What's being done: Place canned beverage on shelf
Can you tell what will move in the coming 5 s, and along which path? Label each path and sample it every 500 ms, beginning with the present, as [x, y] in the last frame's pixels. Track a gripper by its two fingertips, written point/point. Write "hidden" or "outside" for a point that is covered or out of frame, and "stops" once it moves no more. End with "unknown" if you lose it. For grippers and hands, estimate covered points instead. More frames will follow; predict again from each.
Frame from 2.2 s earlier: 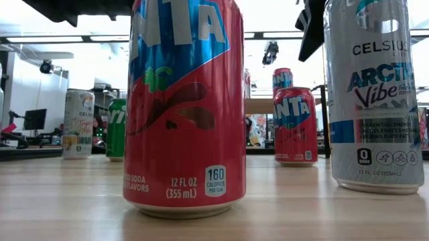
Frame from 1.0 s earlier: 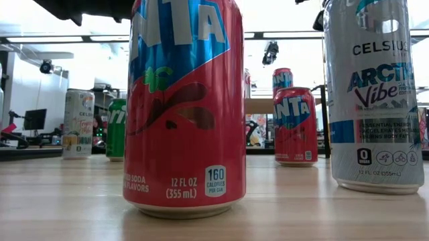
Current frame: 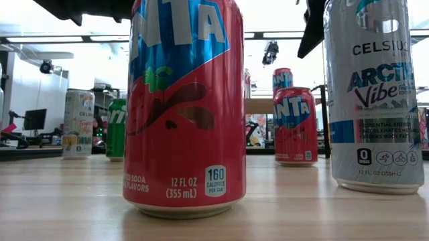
red Fanta can: [295, 127] [295, 127] [295, 127] [295, 127] [296, 127] [296, 127] [295, 127] [294, 127] [294, 127] [286, 105] [267, 50]
robot's left gripper: [201, 19]/outside [201, 19]/outside [201, 19]/outside [201, 19]/outside [201, 19]/outside [201, 19]/outside [201, 19]/outside [201, 19]/outside [201, 19]/outside [201, 17]/outside [211, 15]/outside
robot's right gripper: [303, 55]/[301, 57] [307, 65]/[303, 65] [294, 77]/[291, 76] [290, 86]/[290, 83] [294, 95]/[296, 93] [292, 96]/[294, 93] [289, 104]/[293, 103] [289, 110]/[294, 109] [291, 117]/[296, 113] [282, 96]/[285, 96] [269, 36]/[271, 44]

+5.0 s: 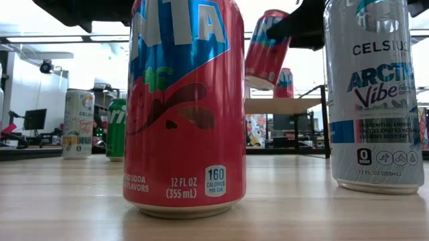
red Fanta can: [267, 50] [267, 49] [269, 49] [270, 50] [271, 49] [265, 48] [252, 38] [249, 35] [248, 35] [248, 35] [257, 31]
robot's left gripper: [211, 15]/outside [231, 27]/[232, 9] [254, 54]/[259, 42] [266, 66]/[273, 55] [267, 64]/[274, 56] [262, 58]/[270, 49] [245, 52]/[259, 46] [243, 47]/[257, 40] stops
robot's right gripper: [269, 36]/[271, 44] [269, 35]/[271, 42] [270, 36]/[271, 43] [270, 36]/[271, 42] [270, 37]/[271, 43] [271, 27]/[273, 37] [275, 16]/[284, 27] [258, 14]/[272, 25] [249, 23]/[265, 33] [235, 27]/[254, 32] [236, 27]/[252, 31]

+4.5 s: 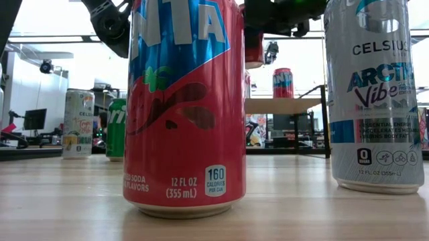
red Fanta can: [248, 35] [257, 31] [266, 27] [274, 27] [276, 43] [277, 51] [278, 53] [279, 55] [281, 59] [283, 62] [287, 67]
robot's left gripper: [243, 47]/[257, 40] [242, 47]/[259, 39] [241, 49]/[260, 40] [247, 46]/[263, 36] [237, 26]/[248, 16] [196, 19]/[200, 9] [188, 19]/[192, 9] [191, 20]/[196, 9] stops
robot's right gripper: [235, 27]/[254, 32] [236, 27]/[252, 31] [244, 19]/[260, 23] [261, 19]/[275, 24] [264, 36]/[276, 41] [265, 43]/[277, 48] [265, 43]/[276, 49] [265, 44]/[276, 50] [268, 48]/[280, 54] [270, 53]/[283, 57] [275, 57]/[290, 61]

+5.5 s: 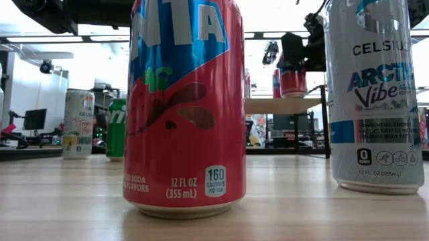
robot's right gripper: [279, 65]/[294, 68] [278, 67]/[295, 69] [279, 67]/[296, 70] [280, 68]/[298, 70] [275, 45]/[293, 47] [260, 14]/[273, 24] [286, 49]/[294, 55] [310, 63]/[311, 63] [311, 67]/[311, 67] [309, 68]/[309, 68] [296, 69]/[296, 69]

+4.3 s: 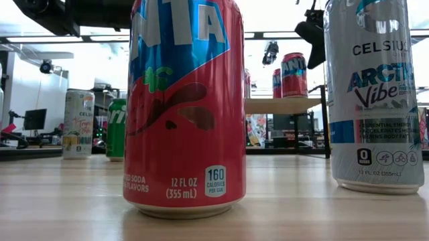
robot's right gripper: [309, 67]/[309, 67] [301, 70]/[302, 70] [286, 68]/[287, 68] [289, 67]/[290, 67] [282, 63]/[282, 63] [277, 57]/[278, 57] [284, 60]/[284, 60] [283, 52]/[283, 52] [305, 48]/[305, 48] [302, 59]/[302, 59] [299, 61]/[300, 61]

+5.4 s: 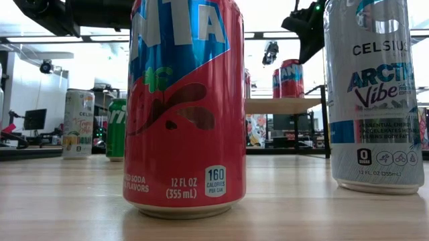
robot's left gripper: [194, 22]/[199, 13] [194, 23]/[199, 14] [194, 24]/[199, 15] [194, 25]/[199, 16] [194, 26]/[199, 17] [194, 26]/[199, 18] [194, 27]/[199, 17] [195, 22]/[199, 7] [193, 44]/[197, 31] [133, 65]/[136, 58] [126, 76]/[119, 75]
robot's right gripper: [301, 62]/[301, 62] [299, 65]/[299, 65] [298, 66]/[298, 66] [299, 66]/[299, 66] [299, 66]/[299, 66] [299, 66]/[300, 66] [296, 50]/[297, 50] [293, 38]/[293, 38] [293, 30]/[293, 30] [291, 32]/[291, 32] [290, 33]/[290, 33]

